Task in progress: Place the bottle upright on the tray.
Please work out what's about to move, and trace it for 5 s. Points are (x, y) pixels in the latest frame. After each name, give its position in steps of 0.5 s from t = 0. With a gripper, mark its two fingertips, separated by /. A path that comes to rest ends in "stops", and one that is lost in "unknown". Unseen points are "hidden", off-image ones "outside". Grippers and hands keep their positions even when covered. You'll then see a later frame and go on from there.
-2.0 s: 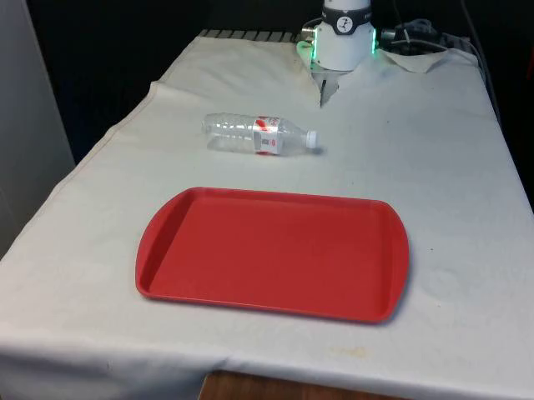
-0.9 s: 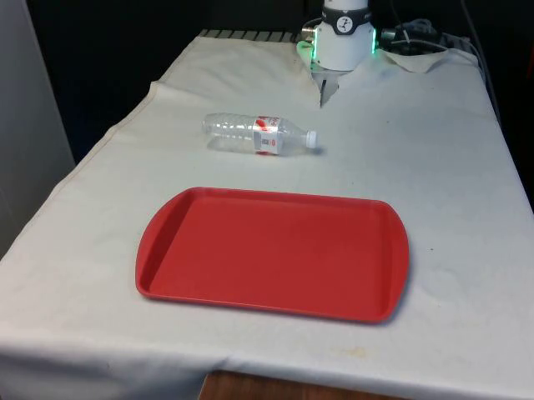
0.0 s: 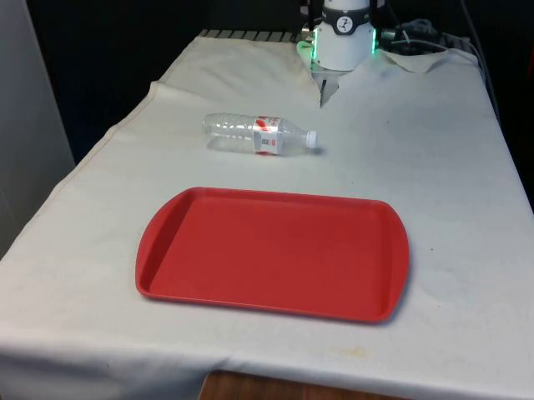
black robot gripper: (311, 30)/(375, 28) (313, 34)/(373, 28) (314, 41)/(372, 33) (304, 48)/(359, 40) (292, 57)/(345, 48) (284, 66)/(335, 56) (279, 74)/(329, 64) (274, 80)/(323, 70) (265, 85)/(312, 75) (259, 88)/(305, 78) (254, 91)/(298, 81)

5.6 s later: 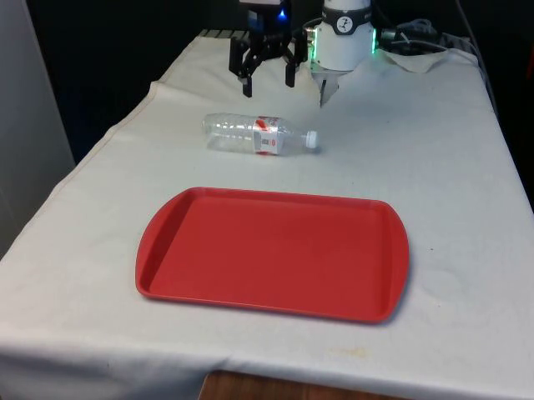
black robot gripper: (248, 95)/(290, 85) (246, 96)/(285, 86) (244, 98)/(281, 86) (241, 97)/(276, 85) (238, 96)/(270, 83) (235, 94)/(263, 81) (234, 97)/(259, 82) (235, 102)/(257, 85) (239, 106)/(258, 87) (243, 110)/(259, 90) (244, 111)/(259, 91)

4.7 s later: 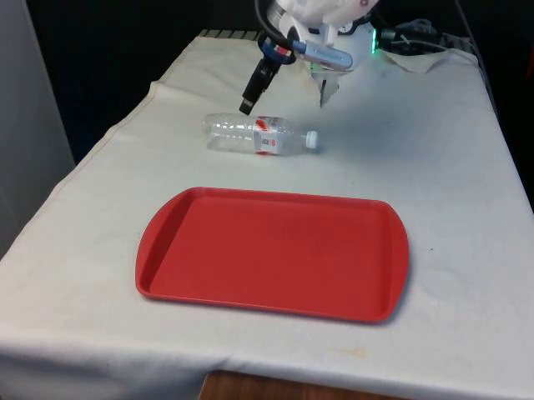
black robot gripper: (244, 112)/(259, 91) (244, 111)/(259, 90) (244, 112)/(259, 91) (245, 116)/(259, 94) (249, 119)/(262, 97) (258, 119)/(269, 98) (257, 125)/(269, 104) (257, 131)/(269, 110) (256, 136)/(269, 114) (253, 138)/(266, 116) (251, 138)/(264, 116)

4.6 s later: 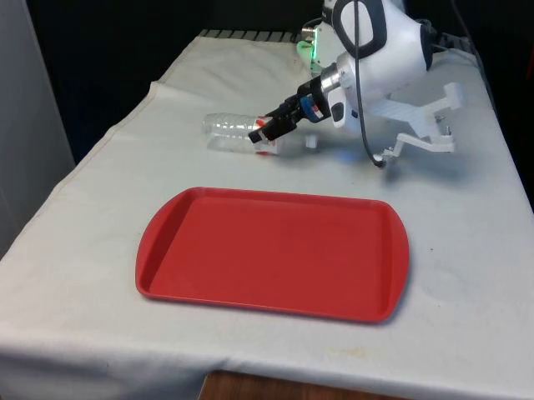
clear plastic bottle: (258, 134) (258, 134) (258, 134) (257, 134) (257, 134) (257, 134) (257, 134) (256, 134) (255, 130) (253, 120) (251, 111)
black robot gripper: (252, 138)/(265, 117) (250, 138)/(264, 116) (252, 139)/(265, 117) (254, 141)/(267, 119) (255, 142)/(268, 120) (256, 143)/(269, 121) (258, 143)/(270, 122) (257, 142)/(267, 124) (257, 136)/(265, 122) (256, 125)/(262, 115) (255, 115)/(261, 107)

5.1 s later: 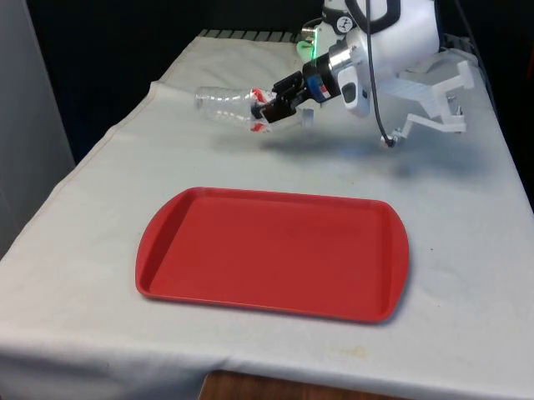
clear plastic bottle: (251, 109) (251, 108) (252, 109) (254, 101) (256, 92) (257, 83) (259, 74) (263, 71) (266, 72) (270, 74) (272, 76)
black robot gripper: (255, 113)/(260, 106) (255, 112)/(260, 105) (255, 112)/(261, 105) (257, 104)/(263, 97) (258, 95)/(264, 88) (260, 86)/(266, 79) (262, 77)/(267, 70) (266, 72)/(271, 66) (270, 72)/(275, 66) (272, 75)/(276, 68) (274, 76)/(278, 70)

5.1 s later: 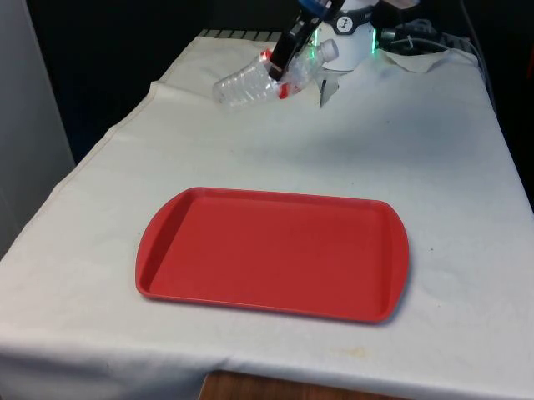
clear plastic bottle: (273, 77) (276, 78) (279, 79) (283, 79) (287, 78) (291, 78) (295, 77) (298, 76) (299, 74) (294, 76) (293, 86)
black robot gripper: (275, 77)/(279, 70) (277, 77)/(281, 70) (280, 77)/(284, 70) (283, 77)/(287, 70) (287, 77)/(291, 70) (290, 76)/(294, 70) (293, 76)/(297, 69) (296, 74)/(299, 68) (296, 73)/(299, 66) (291, 75)/(295, 68) (288, 85)/(293, 77)

